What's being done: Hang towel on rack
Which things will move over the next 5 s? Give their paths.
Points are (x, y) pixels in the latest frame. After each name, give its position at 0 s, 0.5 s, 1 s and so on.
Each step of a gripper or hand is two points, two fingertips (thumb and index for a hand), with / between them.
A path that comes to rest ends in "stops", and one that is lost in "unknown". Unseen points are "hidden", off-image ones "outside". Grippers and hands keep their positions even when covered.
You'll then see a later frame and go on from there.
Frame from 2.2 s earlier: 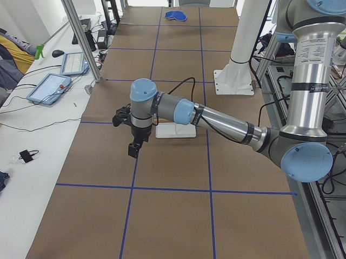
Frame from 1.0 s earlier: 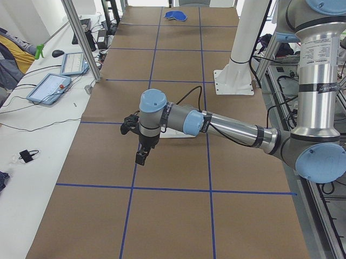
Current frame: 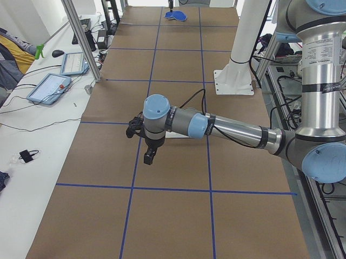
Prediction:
blue towel: (176, 16) (176, 16) (176, 16) (176, 16) (176, 16) (174, 16) (172, 16) (170, 16) (162, 22) (154, 27) (151, 32)
human hand: outside outside outside (17, 40)/(21, 39) (36, 50)/(37, 52) (35, 50)/(37, 51) (35, 49)/(37, 50) (34, 48)/(37, 49) stops
robot's left gripper: (150, 162)/(158, 146) (150, 163)/(158, 146) (150, 162)/(158, 145) (150, 162)/(158, 146) (150, 163)/(158, 146) (150, 163)/(158, 146) (150, 163)/(158, 146) (150, 162)/(158, 145) (151, 150)/(156, 132) (144, 130)/(145, 112) (137, 113)/(134, 97)
robot's right gripper: (173, 14)/(171, 10) (174, 10)/(174, 6) (174, 12)/(175, 9) (175, 13)/(176, 10) (175, 14)/(177, 11) (176, 15)/(177, 13) (177, 17)/(177, 15) (171, 15)/(171, 15) (160, 13)/(160, 13) (151, 20)/(151, 20) (146, 26)/(147, 25)

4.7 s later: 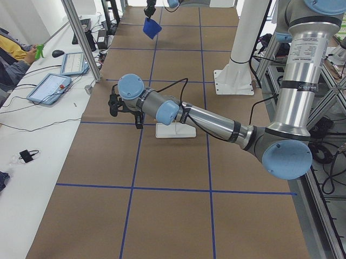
blue towel: (152, 29) (150, 33) (149, 37) (150, 39) (147, 39) (143, 39) (141, 39) (141, 39) (141, 39) (145, 48) (150, 62)
robot's left gripper: (141, 124)/(140, 106) (137, 108)/(132, 92) (141, 91)/(135, 76) (147, 84)/(142, 70) (155, 63)/(143, 54) (154, 50)/(141, 47) (156, 46)/(143, 45) (157, 45)/(144, 43) (155, 45)/(146, 44) (151, 45)/(151, 45) (151, 50)/(151, 50)
robot's right gripper: (149, 23)/(149, 23) (146, 26)/(146, 26) (146, 29)/(146, 29) (146, 31)/(147, 31) (145, 33)/(146, 33) (142, 31)/(142, 31) (140, 30)/(141, 30) (141, 30)/(141, 30) (141, 30)/(141, 30) (141, 30)/(141, 31) (140, 28)/(147, 32)

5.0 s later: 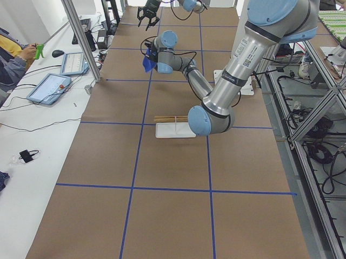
blue towel: (150, 61) (151, 71) (155, 79) (162, 86) (165, 97) (168, 108) (169, 111) (169, 115) (169, 117) (169, 119) (169, 121)
robot's left gripper: (151, 49)/(151, 49) (153, 60)/(152, 59) (154, 73)/(154, 72) (154, 74)/(154, 74) (159, 83)/(160, 83) (166, 97)/(166, 97) (170, 107)/(170, 107) (169, 117)/(169, 116) (168, 125)/(168, 124) (169, 127)/(169, 126) (169, 129)/(169, 127)
robot's right gripper: (139, 29)/(146, 32) (141, 26)/(153, 32) (143, 29)/(154, 35) (144, 31)/(155, 35) (144, 32)/(155, 36) (144, 33)/(155, 36) stops

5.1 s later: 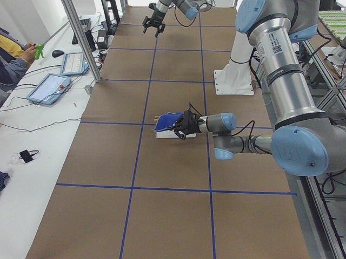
robot's left gripper: (169, 129)/(169, 128) (169, 131)/(169, 129) (169, 138)/(170, 129) (170, 140)/(172, 124) (155, 138)/(158, 124) (127, 139)/(133, 126) (117, 150)/(126, 137) (126, 158)/(136, 143) (137, 168)/(145, 152) (143, 171)/(150, 155) (148, 171)/(153, 154)
robot's right gripper: (145, 35)/(156, 38) (145, 35)/(156, 38) (145, 35)/(156, 39) (145, 34)/(155, 36) (145, 30)/(153, 30) (147, 26)/(153, 23) (154, 17)/(158, 12) (167, 10)/(165, 5) stops

